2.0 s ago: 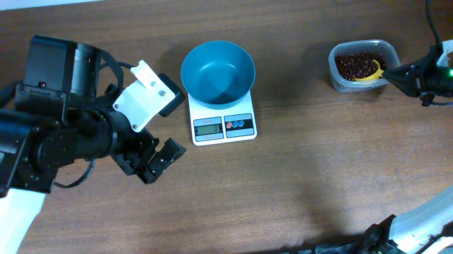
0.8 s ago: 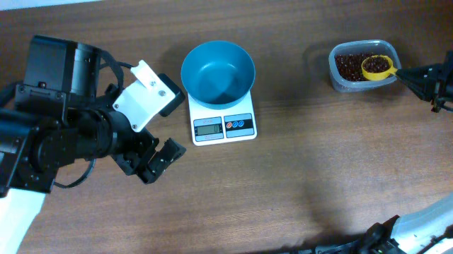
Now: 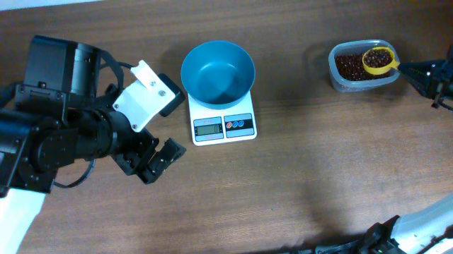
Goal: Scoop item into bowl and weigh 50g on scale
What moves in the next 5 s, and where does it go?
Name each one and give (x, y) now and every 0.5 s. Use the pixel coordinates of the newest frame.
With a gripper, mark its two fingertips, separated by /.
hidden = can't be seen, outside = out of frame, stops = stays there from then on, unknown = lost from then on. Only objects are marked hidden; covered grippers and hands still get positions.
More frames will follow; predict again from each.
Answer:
yellow measuring scoop: (386, 63) (388, 56) (364, 52) (309, 54) (272, 60) (258, 56) (244, 52) (239, 51) stops
robot's right gripper: (400, 66)/(400, 67) (401, 61)/(401, 61) (378, 55)/(377, 55) (324, 56)/(324, 56) (281, 63)/(281, 64) (258, 58)/(258, 58) (254, 51)/(254, 51) stops

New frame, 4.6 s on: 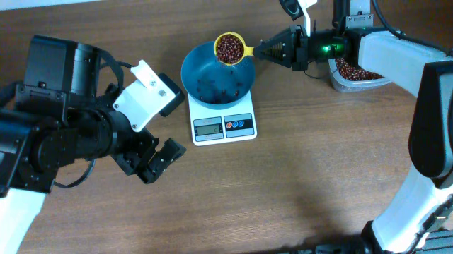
yellow measuring scoop: (239, 49) (239, 49) (239, 49) (236, 52) (226, 61) (229, 62) (231, 62) (229, 68) (229, 67) (232, 63) (236, 59)
robot's right gripper: (254, 51)/(254, 50) (254, 50)/(254, 50) (254, 50)/(254, 50) (254, 52)/(254, 52) (240, 60)/(240, 60) (241, 62)/(241, 62) (245, 59)/(245, 59) (240, 68)/(240, 68) (240, 67)/(240, 67) (243, 64)/(244, 64) (247, 59)/(247, 59)

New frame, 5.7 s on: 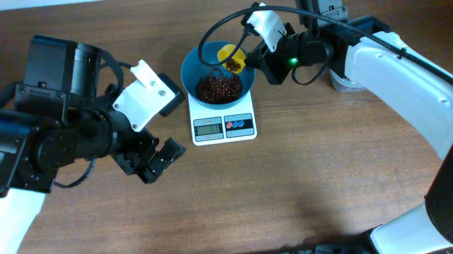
yellow measuring scoop: (237, 59) (234, 62) (238, 66) (243, 60) (282, 42) (342, 35) (387, 46) (372, 38) (314, 30) (232, 55) (227, 67)
robot's right gripper: (247, 61)/(247, 61) (244, 62)/(244, 62) (248, 68)/(248, 68) (261, 57)/(261, 57) (265, 53)/(265, 53) (380, 30)/(380, 30) (393, 59)/(393, 59) (398, 45)/(398, 45) (312, 26)/(312, 26) (241, 59)/(241, 59) (240, 64)/(240, 64)

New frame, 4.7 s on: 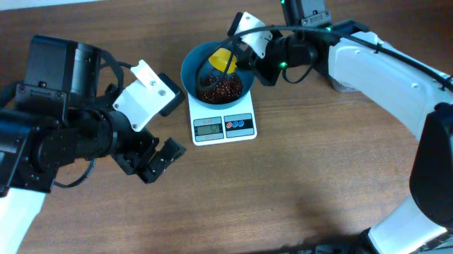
yellow measuring scoop: (228, 61) (226, 71) (223, 78) (222, 78) (237, 56) (265, 13) (253, 30) (241, 46) (231, 60) (228, 63) (226, 72)
robot's right gripper: (238, 63)/(238, 62) (236, 69)/(236, 69) (230, 79)/(230, 79) (228, 79)/(228, 79) (246, 62)/(246, 62) (283, 13)/(283, 13) (312, 8)/(312, 8) (250, 34)/(250, 34) (245, 58)/(245, 58) (238, 61)/(238, 61) (233, 70)/(233, 70)

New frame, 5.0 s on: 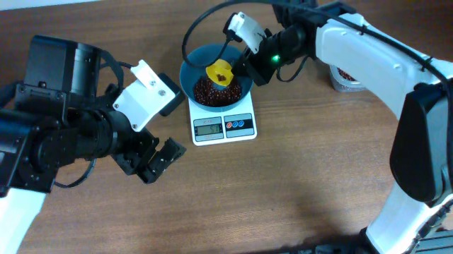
yellow measuring scoop: (226, 72) (224, 80) (217, 87) (220, 86) (233, 67) (224, 72) (221, 73) (221, 71) (222, 70) (278, 37) (334, 18)
robot's right gripper: (233, 70)/(233, 70) (231, 79)/(231, 78) (225, 85)/(225, 84) (229, 85)/(229, 85) (243, 65)/(243, 65) (234, 69)/(234, 69) (240, 59)/(240, 59) (235, 64)/(235, 64) (230, 68)/(230, 68) (244, 44)/(244, 44) (361, 19)/(361, 19)

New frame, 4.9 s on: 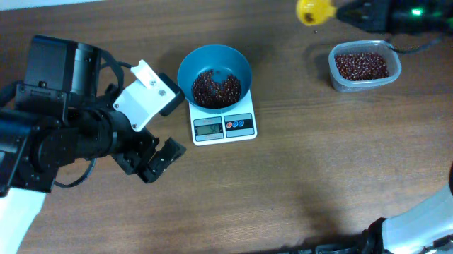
yellow measuring scoop: (322, 11) (383, 45) hidden hidden (359, 119) (367, 142) (381, 180) (383, 186) stops
robot's right gripper: (334, 13)/(335, 13) (389, 45)/(389, 45) (392, 41)/(392, 41) outside outside (371, 47)/(422, 63) (363, 32)/(410, 48) (361, 142)/(411, 160) (362, 173)/(400, 203) (363, 164)/(368, 171) (362, 165)/(371, 194)

